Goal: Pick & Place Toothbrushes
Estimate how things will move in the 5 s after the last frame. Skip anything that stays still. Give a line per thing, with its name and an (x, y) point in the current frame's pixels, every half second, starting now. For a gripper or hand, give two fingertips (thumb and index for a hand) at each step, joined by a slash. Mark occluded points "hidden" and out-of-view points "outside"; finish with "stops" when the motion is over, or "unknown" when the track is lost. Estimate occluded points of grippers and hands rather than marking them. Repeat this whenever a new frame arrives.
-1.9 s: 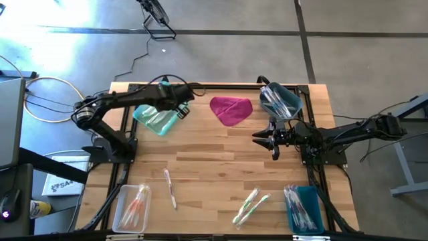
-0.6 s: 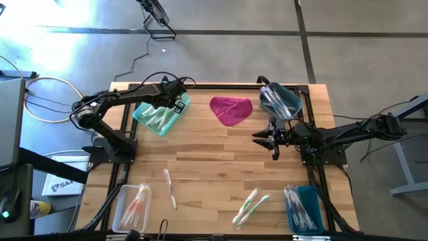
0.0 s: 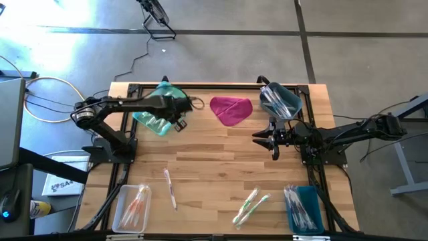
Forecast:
mint green tray of toothbrushes: (161, 109) (174, 120) stops
wrapped pink toothbrush: (171, 189) (171, 189) (171, 189) (171, 189) (171, 189) (171, 189) (171, 189) (172, 189) (173, 189) (177, 189) (183, 188)
robot's left gripper: (172, 112)/(174, 114) (181, 124)/(182, 127) (185, 123)/(186, 126) (202, 137)/(202, 139) (186, 159)/(187, 162) (175, 182)/(177, 184) (167, 191)/(169, 192) (160, 179)/(163, 180) (166, 173)/(168, 174) (170, 173)/(172, 174) (184, 175)/(186, 176)

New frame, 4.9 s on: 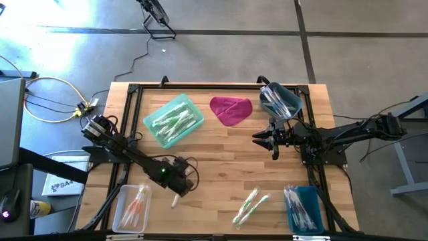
robot's left gripper: (182, 173)/(184, 175) (190, 171)/(191, 174) (190, 177)/(191, 179) (172, 195)/(174, 197) (175, 194)/(177, 196) (170, 194)/(174, 198) (173, 196)/(179, 202) (174, 194)/(180, 200) (174, 196)/(179, 202) stops

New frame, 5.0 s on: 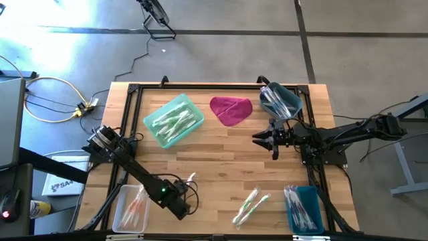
wrapped pink toothbrush: (183, 190) (185, 189) (187, 190) (187, 190) (194, 185) (208, 176) (222, 156) (231, 137) (233, 138) (235, 139) (237, 140)
passer-by's hand: outside (406, 129)/(399, 139) (338, 62)/(333, 68) outside outside outside outside outside outside outside outside
robot's left gripper: (175, 199)/(179, 205) (176, 200)/(177, 201) (177, 201)/(178, 201) (177, 201)/(178, 201) (180, 200)/(180, 201) (196, 181)/(196, 182) (211, 161)/(211, 162) (222, 143)/(222, 143) (227, 145)/(227, 146) stops

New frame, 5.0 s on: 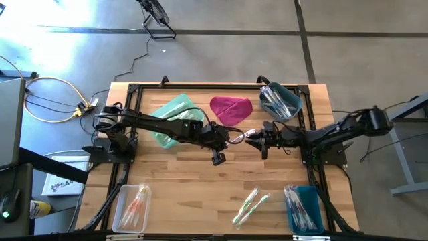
robot's left gripper: (227, 146)/(227, 146) (227, 146)/(227, 146) (227, 147)/(228, 148) (228, 147)/(228, 148) (228, 149)/(228, 149) (229, 151)/(229, 151) (229, 150)/(230, 153) (229, 149)/(230, 154) (228, 147)/(230, 155) (229, 146)/(231, 154) (227, 148)/(226, 157)
robot's right gripper: (245, 141)/(246, 137) (244, 143)/(244, 135) (245, 142)/(244, 136) (242, 142)/(241, 137) (238, 140)/(238, 137) (237, 139)/(237, 139) stops

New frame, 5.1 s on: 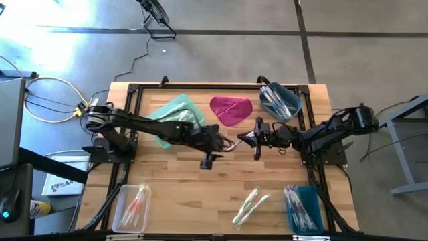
wrapped pink toothbrush: (243, 141) (243, 141) (243, 141) (239, 137) (256, 136) (277, 154) (299, 178) (304, 190) (304, 196) stops
robot's left gripper: (226, 147)/(225, 156) (201, 146)/(199, 155) (183, 144)/(181, 153) (174, 144)/(171, 153) stops
robot's right gripper: (237, 136)/(237, 136) (237, 137)/(237, 137) (237, 137)/(237, 137) (234, 132)/(234, 132) (245, 126)/(245, 126) (280, 146)/(280, 146) (298, 163)/(298, 163) (304, 174)/(304, 174) (302, 189)/(302, 189) (303, 189)/(307, 187) (301, 183)/(305, 181)

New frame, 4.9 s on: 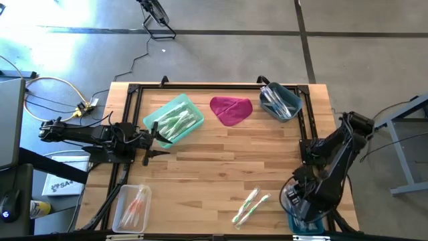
robot's right gripper: (302, 184)/(306, 182) (294, 179)/(298, 178) (263, 173)/(266, 172) (246, 165)/(248, 163) (243, 152)/(245, 150) (238, 154)/(239, 151) (238, 179)/(238, 176) (242, 189)/(242, 185) (248, 190)/(247, 186) (258, 191)/(258, 188) (253, 200)/(253, 197)

